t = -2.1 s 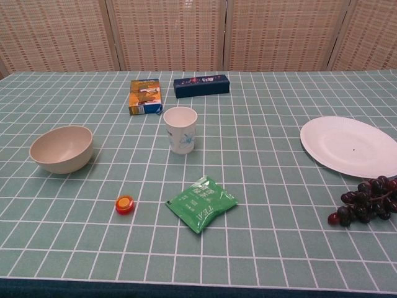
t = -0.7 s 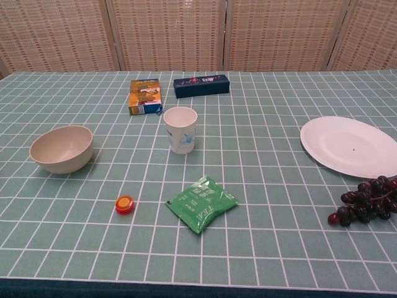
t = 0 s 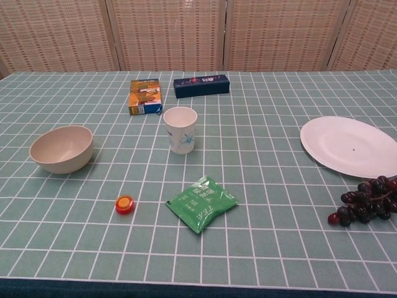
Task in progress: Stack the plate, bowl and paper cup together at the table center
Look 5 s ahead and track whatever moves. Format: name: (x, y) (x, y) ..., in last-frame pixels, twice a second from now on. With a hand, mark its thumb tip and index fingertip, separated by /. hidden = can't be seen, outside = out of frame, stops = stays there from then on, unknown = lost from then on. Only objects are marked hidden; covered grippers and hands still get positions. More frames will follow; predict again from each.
white paper cup with blue print: (181, 130) (181, 130) (181, 130) (181, 130) (181, 130) (185, 123) (226, 98) (256, 89) (265, 98) stops
right robot hand: outside (321, 138)/(270, 68) (248, 143)/(199, 87) (208, 141)/(171, 90) (184, 150)/(153, 103) (184, 132)/(168, 106) (224, 102)/(213, 80) (255, 93)/(242, 67) (266, 101)/(249, 68) (282, 83)/(261, 42) (386, 88)/(356, 33)

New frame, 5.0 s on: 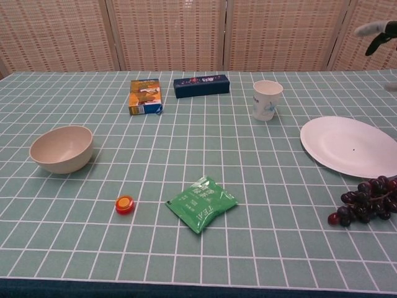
white paper plate: (352, 147) (352, 147) (352, 147) (352, 147) (351, 145) (344, 135) (335, 112) (325, 76) (268, 73) (206, 102) (177, 117)
right robot hand: (386, 88)/(356, 33) outside outside outside (394, 171)/(387, 155) (383, 154)/(380, 145) (373, 113)/(373, 107) (375, 66)/(376, 59) (322, 58)/(322, 51) (246, 87)/(245, 81) (208, 103)/(207, 98)

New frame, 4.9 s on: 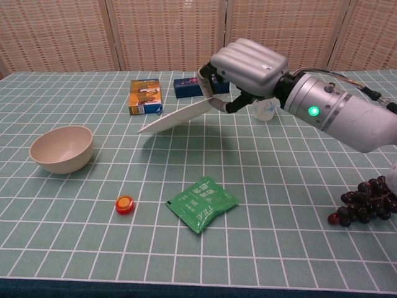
white paper plate: (178, 115) (172, 121) (180, 137) (181, 140) stops
beige bowl: (62, 149) (62, 149) (62, 149) (62, 149) (62, 149) (62, 149) (62, 149) (62, 149) (65, 148) (82, 136) (135, 114)
right robot hand: (210, 101)/(210, 96) (201, 112)/(197, 107) (222, 133)/(187, 83) (287, 103)/(252, 28) outside outside outside outside outside outside outside
left robot hand: outside outside outside outside outside (0, 146)/(9, 107) (9, 165)/(38, 130) (37, 171)/(55, 147) (50, 168)/(55, 157) (66, 155)/(66, 146) (119, 132)/(121, 122)

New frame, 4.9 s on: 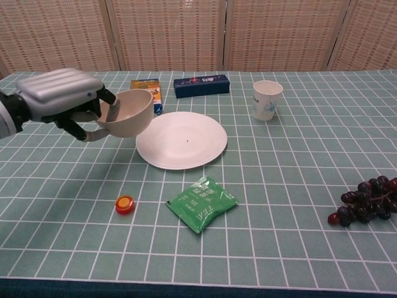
beige bowl: (125, 113) (174, 119) (185, 130) stops
right robot hand: outside outside outside outside outside outside (344, 107)/(308, 55) (317, 108)/(285, 60) (282, 111)/(259, 69) (267, 111)/(251, 79) (261, 103)/(253, 83)
left robot hand: (109, 132)/(110, 121) (161, 135)/(163, 125) (171, 137)/(174, 127) (158, 137)/(186, 99) (69, 122)/(94, 72) outside outside outside outside outside outside

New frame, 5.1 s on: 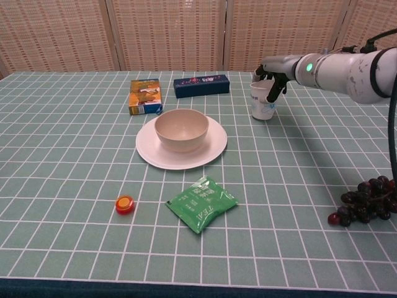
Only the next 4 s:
white paper cup with blue print: (264, 99) (237, 85) (200, 86) (182, 107) (182, 118) (181, 124) stops
right robot hand: (261, 101)/(254, 84) (237, 86)/(226, 66) (201, 89)/(185, 67) (184, 112)/(164, 92) (186, 123)/(161, 98) (216, 113)/(185, 79) (286, 80)/(255, 35) outside outside

